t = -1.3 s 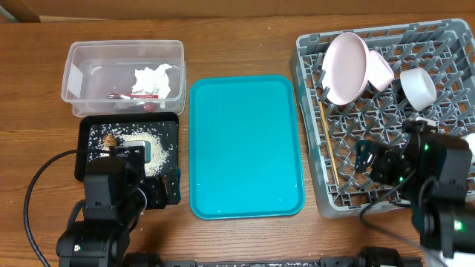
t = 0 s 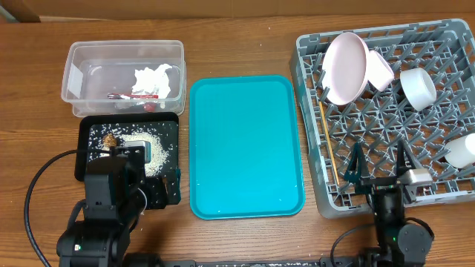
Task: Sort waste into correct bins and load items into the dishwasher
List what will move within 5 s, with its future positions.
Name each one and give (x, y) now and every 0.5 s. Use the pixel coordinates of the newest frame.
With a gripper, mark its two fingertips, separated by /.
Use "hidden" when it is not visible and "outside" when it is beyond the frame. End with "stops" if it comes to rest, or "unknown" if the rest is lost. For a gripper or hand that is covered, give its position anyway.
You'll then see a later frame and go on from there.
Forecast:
robot's left gripper: (139, 174)/(178, 172) (139, 174)/(178, 172) (139, 174)/(178, 172) (139, 174)/(178, 172) (131, 163)/(171, 163) (126, 146)/(170, 150) (137, 154)/(178, 160) stops
robot's right gripper: (358, 143)/(399, 141) (358, 146)/(397, 151) stops

